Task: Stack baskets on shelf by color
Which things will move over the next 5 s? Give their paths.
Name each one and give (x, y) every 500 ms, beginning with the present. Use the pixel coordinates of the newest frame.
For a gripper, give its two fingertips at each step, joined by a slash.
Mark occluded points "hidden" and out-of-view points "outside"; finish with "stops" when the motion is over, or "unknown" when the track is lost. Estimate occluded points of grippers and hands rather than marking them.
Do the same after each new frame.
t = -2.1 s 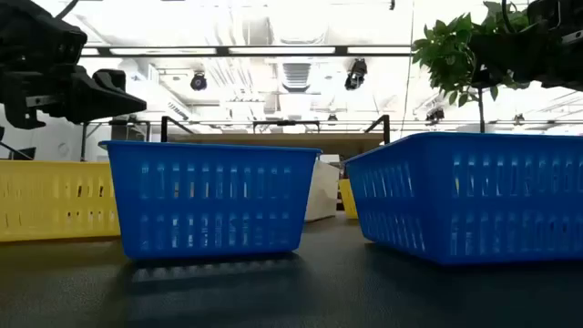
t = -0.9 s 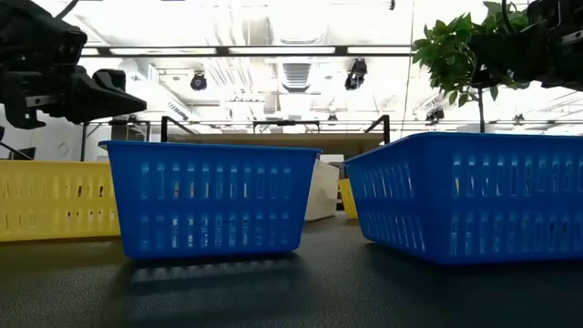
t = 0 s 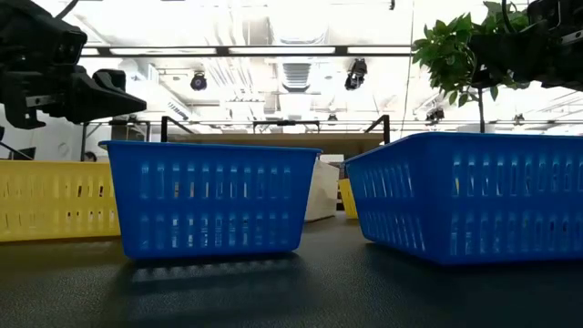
left gripper: (147, 106)/(142, 104) (147, 106)/(142, 104) (146, 92)/(141, 89) (139, 42)/(132, 40) (132, 0)/(125, 0) (137, 0)/(130, 0) outside outside outside outside outside
right gripper: (468, 43)/(471, 46) (468, 43)/(471, 46) (468, 42)/(471, 46) (466, 43)/(469, 47) (462, 41)/(464, 46) (459, 30)/(460, 35) (467, 9)/(469, 14) stops

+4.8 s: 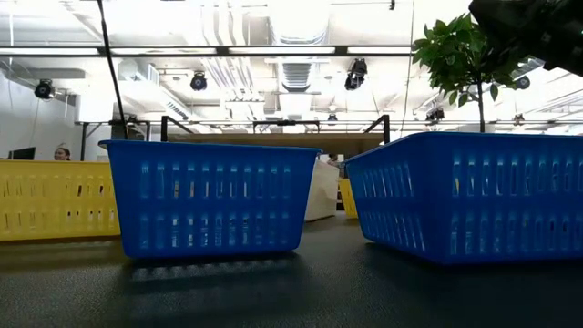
blue slotted plastic basket: (210, 200) (210, 200) (210, 199) (214, 193) (235, 150) (263, 63) (255, 76) (248, 88) (239, 99) (236, 105) (235, 109)
left gripper: outside (202, 126)/(210, 111) (220, 176)/(243, 169) (245, 189)/(259, 185) (256, 152)/(261, 148) outside outside (255, 79)/(257, 77) (244, 92)/(246, 90) (240, 97)/(242, 94) (240, 99)/(243, 96)

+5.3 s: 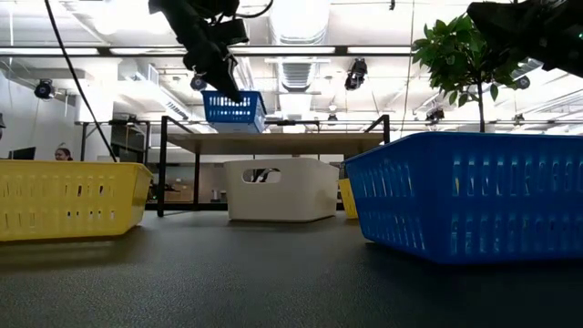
left gripper: (239, 103)/(241, 100) (234, 115)/(238, 111) (249, 89)/(251, 86) (276, 74)/(278, 72) (294, 49)/(296, 45) (289, 46)/(293, 41) (279, 103)/(288, 98) (278, 141)/(293, 137) (282, 164)/(293, 159) (282, 179)/(288, 175) (283, 180)/(286, 176)
right gripper: (467, 8)/(468, 13) (467, 6)/(469, 11) (467, 6)/(469, 11) (467, 6)/(469, 11) (467, 6)/(469, 11) (467, 7)/(469, 11) (480, 4)/(482, 9) (497, 0)/(500, 3) (494, 0)/(497, 0) stops

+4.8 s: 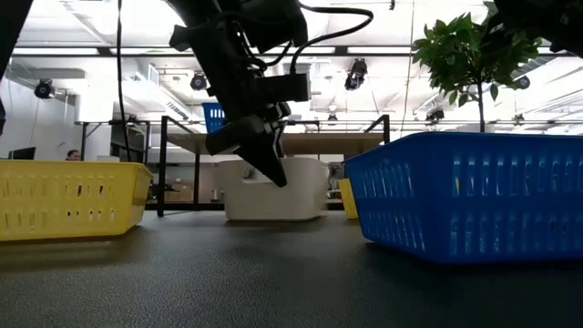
white plastic bin with handles: (274, 189) (284, 143) (298, 73) (312, 67) (315, 77) (308, 92) (304, 102) (307, 108) stops
left gripper: (281, 187)/(285, 182) (286, 130)/(290, 126) (299, 38)/(303, 34) (322, 46)/(325, 42) (333, 66)/(335, 62) (326, 83)/(328, 79) (322, 94)/(324, 90) (323, 92)/(326, 88) (320, 78)/(323, 75) outside outside
right gripper: (492, 0)/(495, 0) (489, 0)/(492, 0) (485, 0)/(488, 0) (483, 0)/(486, 1) (482, 0)/(485, 2) (480, 0)/(483, 2) (479, 0)/(482, 2) (478, 0)/(481, 2) (475, 1)/(477, 4) (455, 10)/(456, 15) (419, 13)/(419, 18)

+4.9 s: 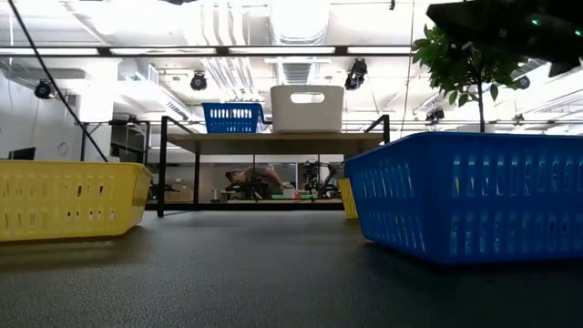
blue slotted plastic basket: (233, 119) (233, 119) (233, 119) (233, 119) (233, 119) (228, 119) (220, 119) stops
white plastic bin with handles: (307, 109) (307, 109) (307, 109) (307, 109) (303, 109) (294, 110) (285, 110) stops
right gripper: (427, 9)/(427, 14) (363, 40)/(364, 44) (355, 72)/(355, 73) (348, 105)/(346, 103) (339, 117)/(336, 114) (326, 118)/(324, 116) (316, 119)/(313, 117) (324, 84)/(322, 82) (353, 57)/(350, 53) (401, 109)/(418, 103) (418, 179)/(437, 177)

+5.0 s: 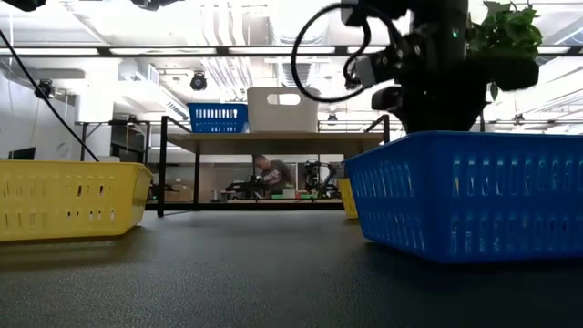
yellow slotted plastic basket: (394, 197) (401, 194) (395, 175) (374, 89) (368, 39) (366, 65) (359, 90) (354, 106) (349, 116) stops
right gripper: (418, 179)/(437, 177) (419, 187)/(427, 185) (404, 164)/(408, 162) (371, 58)/(369, 54) (363, 5)/(361, 3) (361, 44)/(359, 41) (352, 78)/(351, 74) (347, 97)/(346, 94) (341, 107)/(340, 104) (341, 100)/(339, 96) (344, 70)/(342, 67)

